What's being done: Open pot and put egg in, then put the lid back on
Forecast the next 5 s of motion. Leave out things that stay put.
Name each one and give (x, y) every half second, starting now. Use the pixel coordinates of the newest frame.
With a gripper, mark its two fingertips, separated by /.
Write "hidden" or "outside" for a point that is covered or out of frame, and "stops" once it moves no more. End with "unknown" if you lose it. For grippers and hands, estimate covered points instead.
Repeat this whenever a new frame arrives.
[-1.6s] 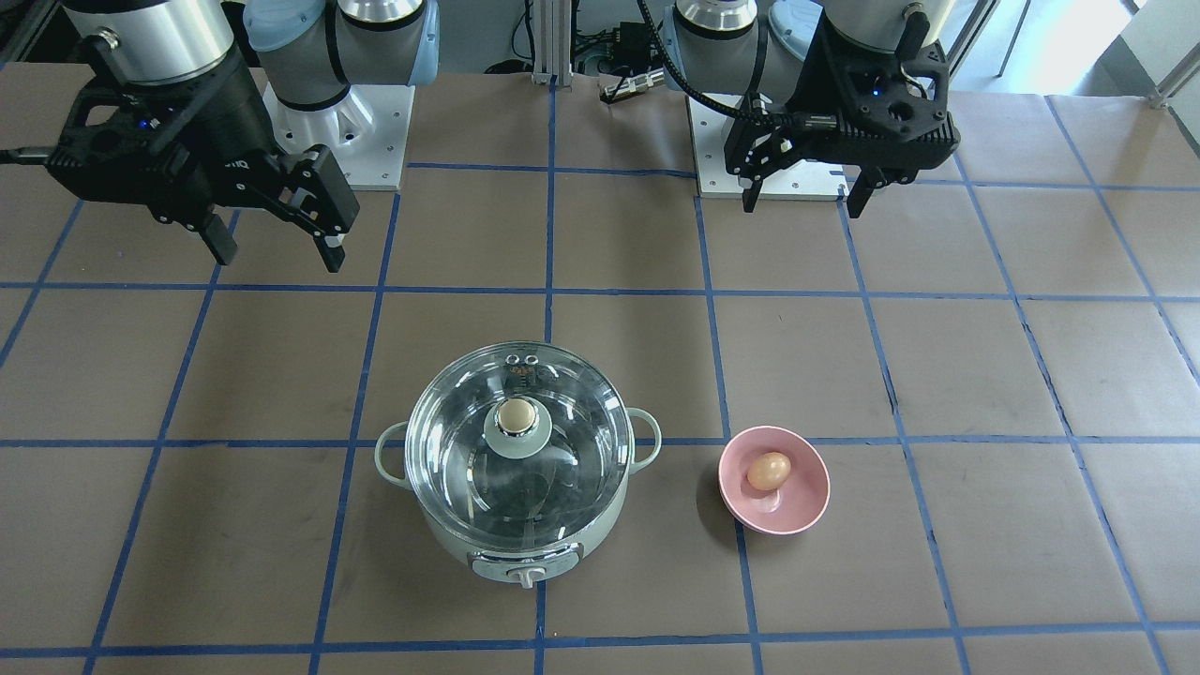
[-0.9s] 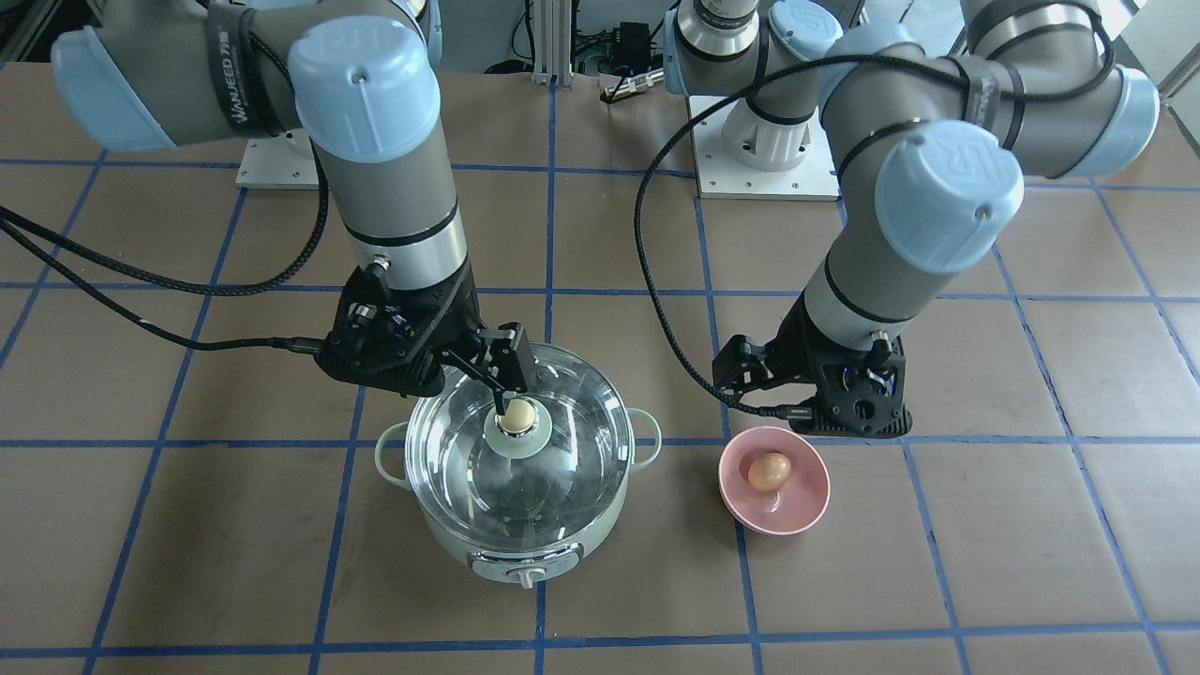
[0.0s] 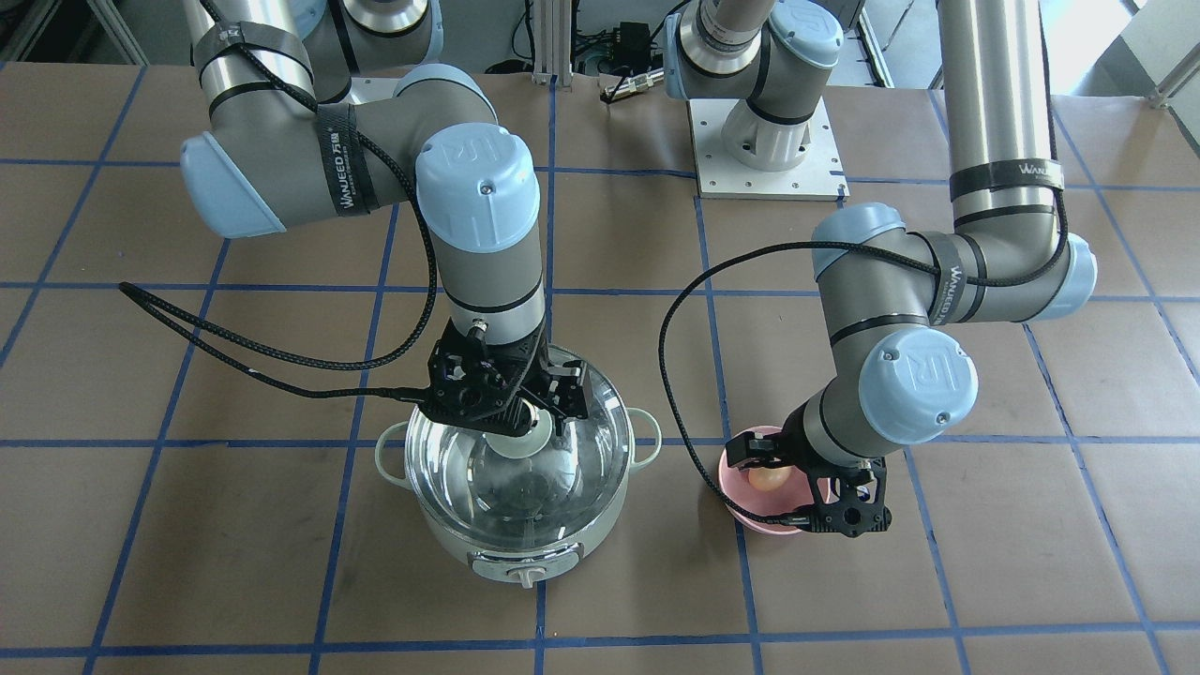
glass pot lid: (519, 439) (505, 431) (491, 424) (420, 404) (287, 371) (154, 338) (69, 323) (33, 317) (30, 313) stops
brown egg: (769, 472) hidden hidden hidden hidden (707, 422) (598, 421) (514, 429) (511, 448) (505, 462) (489, 453)
robot's left gripper: (815, 464)/(746, 466) (811, 474)/(743, 476) (803, 480)/(737, 482) (782, 475)/(730, 476) (777, 476)/(743, 477) (756, 442)/(719, 442) (598, 438)/(558, 434) (523, 447)/(485, 440) (526, 463)/(490, 456) (543, 454)/(475, 442) (557, 413)/(479, 400)
robot's right gripper: (556, 435)/(475, 419) (542, 431)/(489, 422) (536, 422)/(492, 416) (447, 387)/(399, 381) (281, 345)/(229, 341) (156, 302)/(100, 299) (86, 290)/(27, 291) (34, 277)/outside stops

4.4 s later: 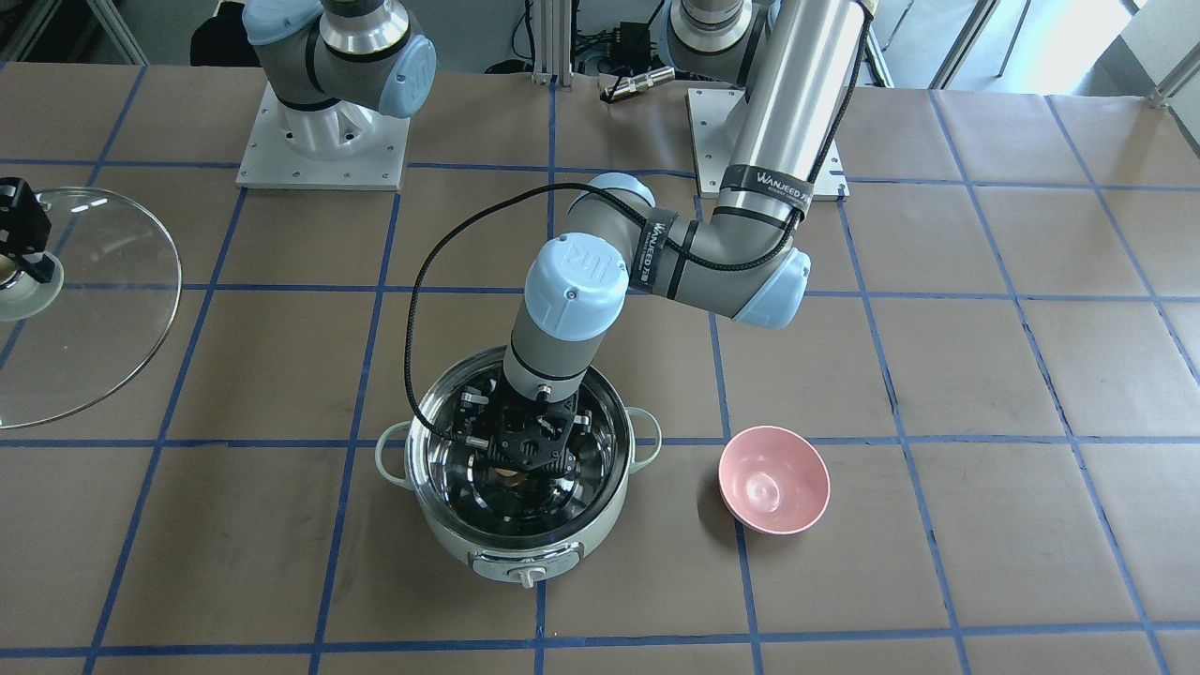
glass pot lid: (28, 309) (27, 305) (25, 300) (68, 310) (160, 334) (251, 359) (351, 387) (455, 417) (512, 434) stops
brown egg: (508, 463) (492, 455) (475, 447) stops
robot's left gripper: (537, 459)/(480, 449) (553, 425)/(475, 412) (607, 340)/(523, 331) (754, 257)/(668, 261) (822, 192)/(736, 199) (836, 212)/(745, 215) (835, 210)/(743, 211) (823, 202)/(730, 201) (805, 204)/(709, 200) (812, 207)/(716, 202) (836, 209)/(738, 206)
robot's right gripper: (36, 272)/outside (34, 271)/outside (28, 264)/outside (40, 260)/outside (81, 265)/(23, 263) (281, 331)/(227, 327) (446, 382)/(396, 379) (523, 408)/(477, 401) (530, 419)/(485, 411) stops

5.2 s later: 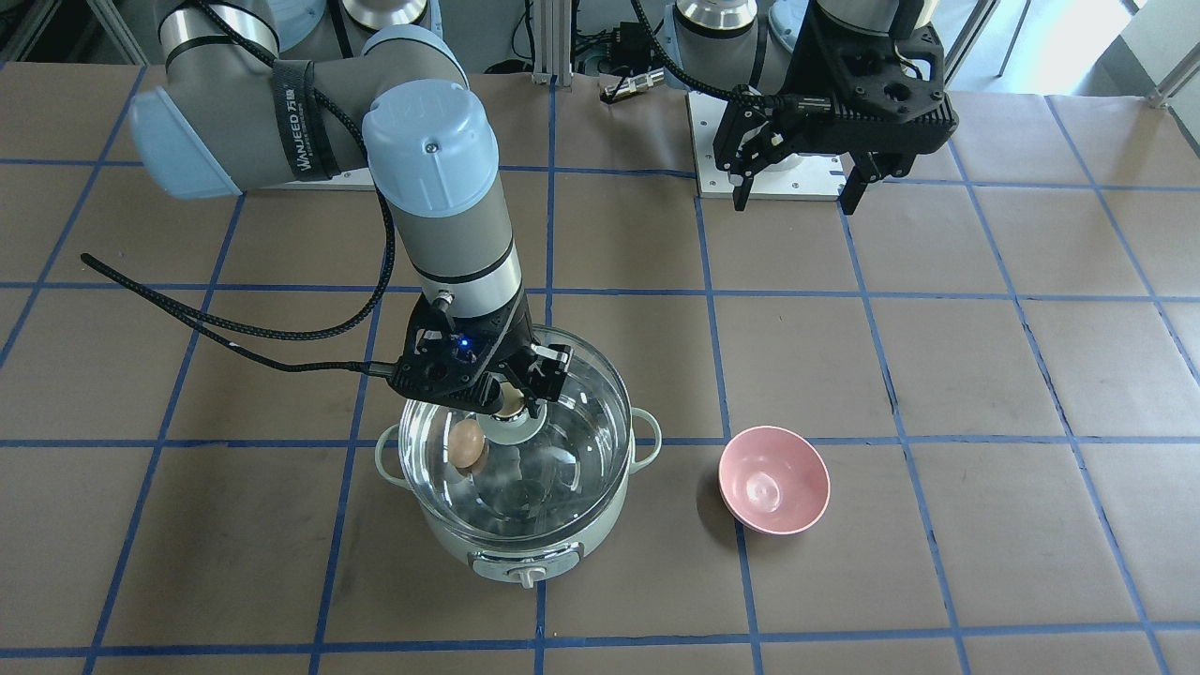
robot's right gripper: (531, 417)/(488, 408) (540, 415)/(498, 406) (544, 417)/(502, 407) (540, 418)/(498, 409) (539, 418)/(498, 409) (537, 419)/(496, 410) (541, 420)/(491, 409) (536, 425)/(477, 412) (448, 380)/(380, 368) (347, 255)/(264, 247) (327, 234)/(232, 230)

